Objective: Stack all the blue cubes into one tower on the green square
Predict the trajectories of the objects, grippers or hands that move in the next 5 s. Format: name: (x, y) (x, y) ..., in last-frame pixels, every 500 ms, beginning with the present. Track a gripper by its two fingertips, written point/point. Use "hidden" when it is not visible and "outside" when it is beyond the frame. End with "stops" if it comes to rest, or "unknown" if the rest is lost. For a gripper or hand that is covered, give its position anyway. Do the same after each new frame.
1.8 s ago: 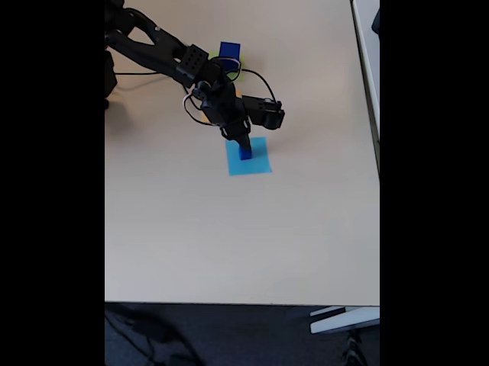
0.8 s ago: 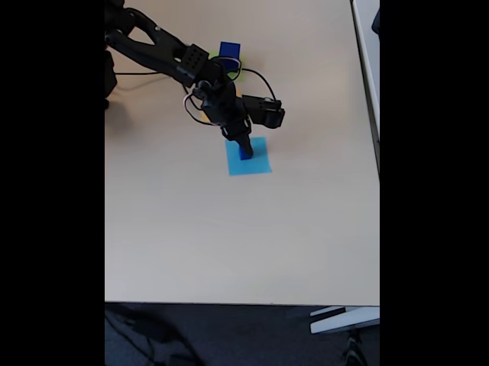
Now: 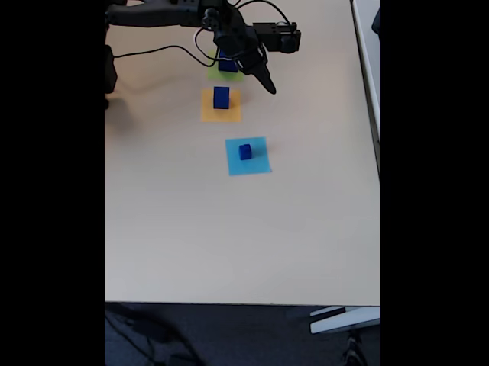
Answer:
medium blue cube: (222, 98) (222, 98) (222, 98) (222, 98) (222, 98) (222, 98) (222, 98) (224, 92) (232, 66) (241, 40) (233, 41)
gripper: (271, 79)/(275, 92) (238, 73)/(238, 97) (234, 77)/(234, 103) (228, 83)/(228, 108) (228, 89)/(229, 112) (221, 93)/(222, 113) (220, 95)/(221, 106) (220, 96)/(221, 105) (246, 74)/(247, 84) (242, 39)/(240, 50) (230, 39)/(228, 49)

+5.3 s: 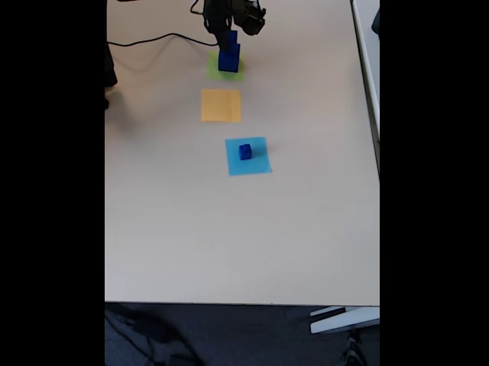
gripper: (229, 41)/(228, 50) (229, 42)/(228, 51) (231, 42)/(230, 51) (231, 42)/(229, 52) (231, 42)/(229, 52) (231, 42)/(229, 53) (229, 42)/(227, 56) (231, 40)/(229, 60) (255, 22)/(256, 44) (291, 14)/(302, 32) (275, 48)/(284, 64)

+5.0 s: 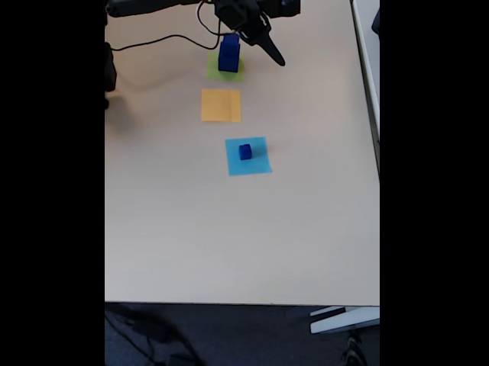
gripper: (275, 48)/(284, 64) (268, 67)/(278, 82) (270, 76)/(279, 91) (253, 113)/(259, 128) (248, 129)/(253, 141) (246, 133)/(252, 146) (249, 138)/(254, 151) (249, 140)/(254, 152) stops

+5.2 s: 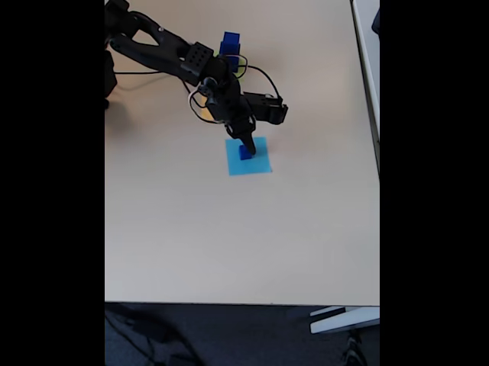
gripper: (251, 142)/(254, 152) (250, 144)/(253, 154) (250, 144)/(253, 153) (250, 144)/(252, 150) (249, 145)/(251, 152) (249, 145)/(249, 148) (249, 141)/(250, 143) (242, 110)/(242, 112) (226, 99)/(226, 101) (228, 101)/(228, 103) (226, 101)/(227, 108)

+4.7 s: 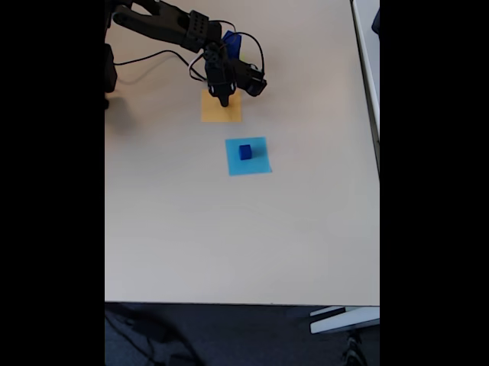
small blue cube: (245, 153) (245, 153) (245, 153) (245, 153) (245, 153) (245, 153) (245, 153) (245, 153) (244, 149) (248, 127) (244, 82)
gripper: (226, 101)/(226, 103) (227, 100)/(229, 110) (248, 91)/(253, 105) (244, 115)/(249, 133) (242, 136)/(247, 154) (245, 142)/(250, 160) (246, 147)/(250, 164) (246, 146)/(250, 159) (246, 146)/(248, 152) (249, 124)/(252, 130) (246, 79)/(248, 85)

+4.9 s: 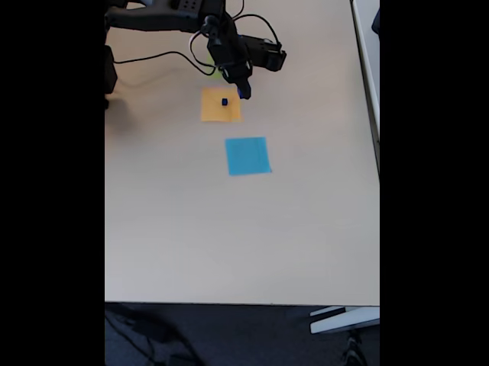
small blue cube: (244, 91) (244, 49) (235, 32) (234, 28) (235, 29) (234, 30) stops
gripper: (246, 89)/(248, 95) (248, 49)/(249, 55) (241, 32)/(240, 38) (240, 26)/(239, 32) (239, 30)/(238, 35) (239, 30)/(238, 36) (235, 32)/(234, 37) (236, 34)/(235, 40) stops

